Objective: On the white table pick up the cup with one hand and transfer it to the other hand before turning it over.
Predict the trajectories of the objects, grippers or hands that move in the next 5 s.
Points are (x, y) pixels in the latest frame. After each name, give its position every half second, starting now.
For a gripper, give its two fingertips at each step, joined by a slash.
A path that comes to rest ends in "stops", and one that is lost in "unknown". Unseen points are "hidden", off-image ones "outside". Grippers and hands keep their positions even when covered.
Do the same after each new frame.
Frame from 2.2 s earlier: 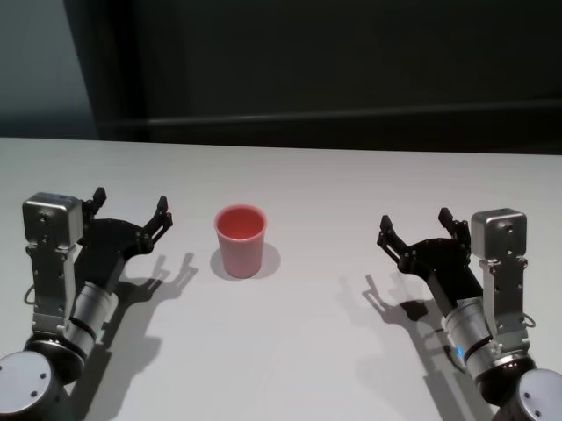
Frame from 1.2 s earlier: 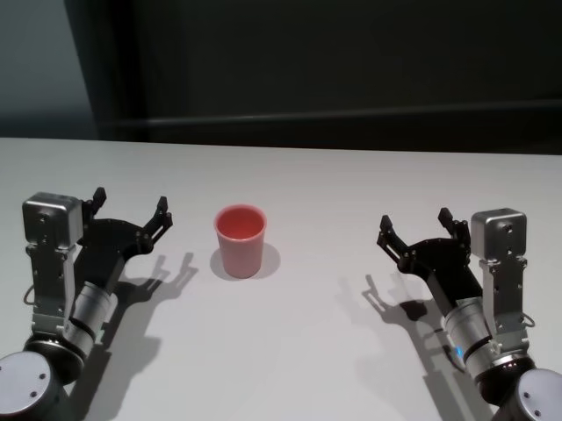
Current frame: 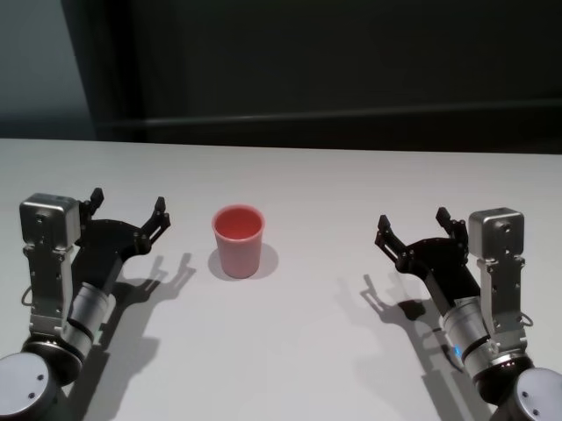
robot's left gripper: (103, 193)/(160, 201) (103, 193)/(160, 201) (103, 193)/(160, 201) (103, 193)/(160, 201) (104, 192)/(161, 201) (113, 182)/(169, 198) (129, 169)/(180, 202) (140, 151)/(182, 199) (168, 143)/(194, 201) (191, 154)/(200, 215) (201, 170)/(198, 230)

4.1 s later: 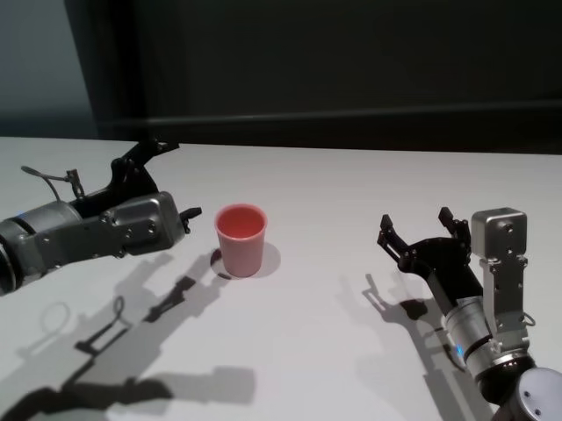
robot's left gripper: (174, 144)/(196, 204) (194, 156)/(200, 218) (202, 173)/(196, 233) (207, 187)/(193, 245) (223, 192)/(203, 247) (237, 199)/(213, 251) (242, 211)/(215, 261) (240, 219)/(213, 268) (237, 224)/(214, 269) (237, 235)/(221, 265) (233, 247)/(226, 260)

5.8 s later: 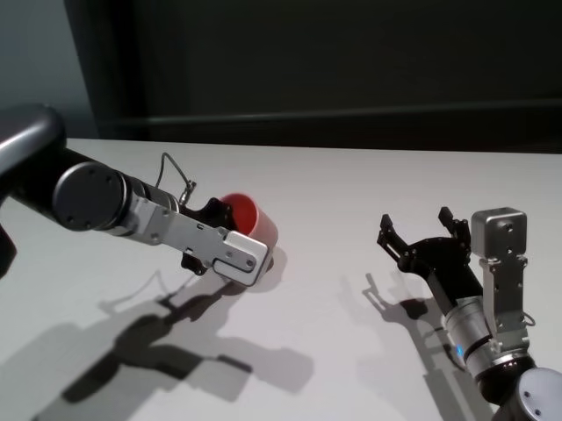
pink plastic cup: (248, 225) (265, 196) (262, 138) (268, 115) (289, 105) (304, 99) (312, 95) (320, 91) stops
robot's left gripper: (241, 245)/(239, 248) (265, 219)/(264, 223) (275, 166)/(276, 170) (274, 134)/(275, 138) (294, 125)/(295, 129) (317, 114)/(319, 118) (329, 110)/(331, 114) stops
robot's right gripper: (386, 216)/(441, 210) (386, 216)/(441, 210) (386, 216)/(441, 210) (386, 216)/(441, 210) (386, 216)/(441, 210) (386, 216)/(441, 210) (386, 216)/(441, 210) (382, 216)/(437, 209) (352, 215)/(405, 205) (336, 205)/(384, 196) (358, 183)/(392, 180)

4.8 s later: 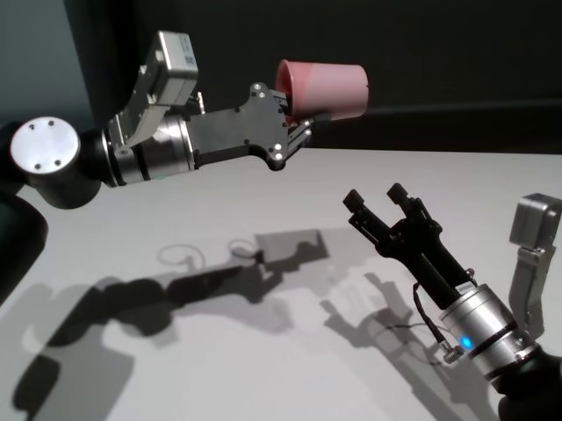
robot's right gripper: (347, 192)/(387, 187) (375, 169)/(398, 169) (387, 150)/(396, 154) (383, 135)/(386, 142) (373, 122)/(374, 130) (364, 111)/(365, 121) (357, 103)/(357, 113) (355, 98)/(351, 108) (359, 95)/(349, 104) (360, 91)/(351, 102) (358, 87)/(350, 100)

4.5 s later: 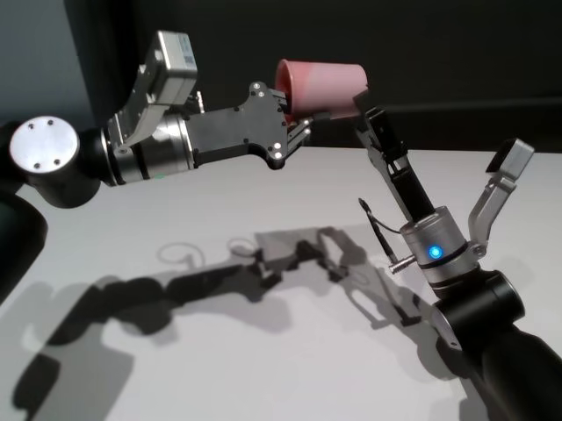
robot's right gripper: (360, 91)/(351, 102) (358, 87)/(350, 100) (352, 80)/(343, 92) (348, 74)/(336, 87) (349, 72)/(335, 84) (351, 72)/(336, 84) (350, 74)/(336, 86) stops

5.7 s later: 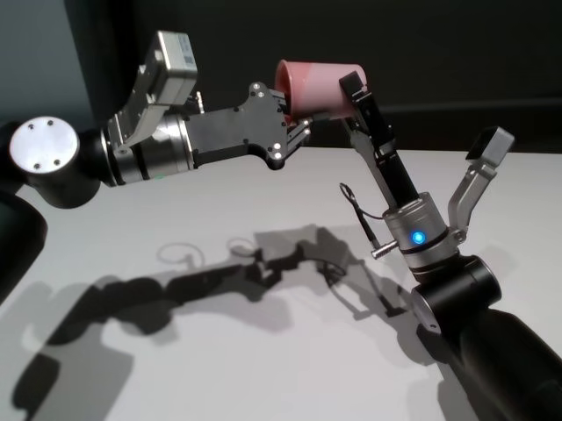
robot's left gripper: (329, 110)/(330, 116) (330, 102)/(336, 123) (325, 94)/(340, 139) (304, 91)/(323, 149) (249, 86)/(278, 141) (181, 82)/(226, 123) (145, 95)/(198, 122) (146, 115)/(199, 132) (158, 140)/(208, 152) (165, 157)/(212, 168) (165, 157)/(211, 168)
robot's right gripper: (346, 75)/(335, 85) (346, 75)/(335, 85) (346, 75)/(335, 85) (346, 75)/(335, 85) (346, 75)/(335, 85) (346, 75)/(335, 85) (346, 75)/(335, 85) (346, 75)/(335, 85) (346, 75)/(335, 85) (346, 75)/(335, 85) (332, 81)/(328, 90)

